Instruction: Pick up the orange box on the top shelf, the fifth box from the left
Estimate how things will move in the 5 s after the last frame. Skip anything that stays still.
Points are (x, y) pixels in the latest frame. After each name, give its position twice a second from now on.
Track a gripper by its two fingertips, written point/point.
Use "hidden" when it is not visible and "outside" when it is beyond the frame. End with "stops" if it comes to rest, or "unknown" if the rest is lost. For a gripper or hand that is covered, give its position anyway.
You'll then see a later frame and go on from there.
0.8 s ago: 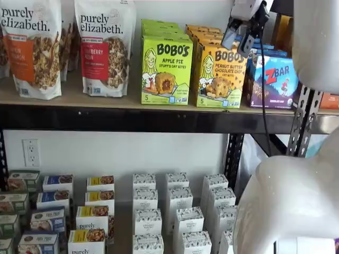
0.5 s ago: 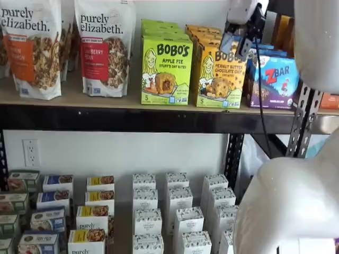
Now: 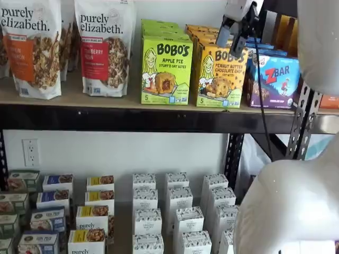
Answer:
robot gripper: (220, 45)/(235, 56) (223, 36)/(235, 51) (226, 33)/(237, 49) (227, 35)/(239, 48) (225, 35)/(237, 48) (228, 42)/(240, 55) (231, 49)/(243, 61) (231, 53)/(242, 65) (231, 54)/(241, 66) (230, 55)/(240, 67) (230, 56)/(239, 68)

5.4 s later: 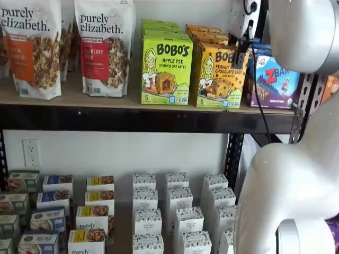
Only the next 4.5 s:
orange Bobo's peanut butter chocolate chip box: (221, 75) (220, 75) (220, 75) (220, 74) (222, 72) (226, 74) (234, 85) (240, 98) (243, 104) (243, 107)
robot gripper: (230, 58)/(238, 68) (231, 60)/(237, 67) (231, 60)/(236, 67) (232, 60)/(237, 66) (234, 58)/(239, 65) (240, 59)/(244, 65) (248, 68)/(253, 74) (256, 81)/(260, 87) (260, 88)/(264, 94) (261, 91)/(265, 97)

